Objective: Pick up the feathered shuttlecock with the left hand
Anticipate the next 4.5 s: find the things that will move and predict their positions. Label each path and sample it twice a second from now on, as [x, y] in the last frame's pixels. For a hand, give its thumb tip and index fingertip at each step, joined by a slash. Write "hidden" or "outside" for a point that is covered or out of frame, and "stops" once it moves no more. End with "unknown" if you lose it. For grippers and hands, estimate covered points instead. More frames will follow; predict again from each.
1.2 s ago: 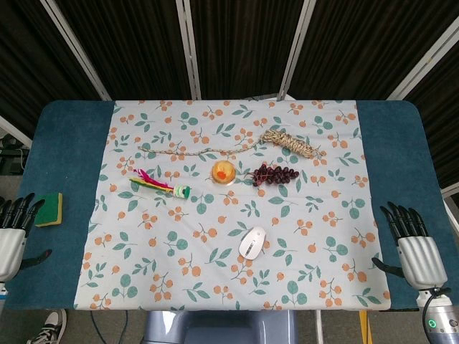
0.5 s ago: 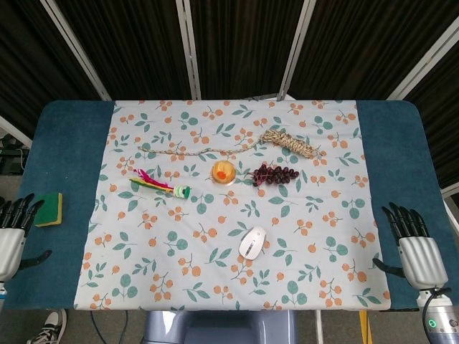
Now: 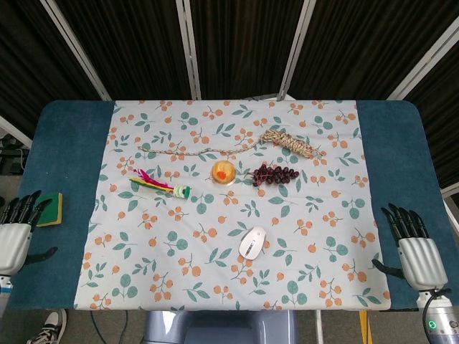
feathered shuttlecock: [160, 185] [160, 185] [160, 185] [160, 185] [159, 184] [162, 183] [166, 183] [169, 186] [172, 190] [180, 193]
left hand: [57, 248]/[52, 199] [87, 216]/[86, 187] [116, 189]/[117, 176] [127, 181]/[128, 174] [131, 181]/[132, 175] [140, 177]/[144, 170] [152, 175]/[158, 166] [157, 179]/[164, 171] [159, 185]/[169, 172] [156, 184]/[173, 158]
right hand: [372, 259]/[382, 208] [373, 258]/[383, 207] [374, 257]/[386, 206] [375, 255]/[388, 205] stops

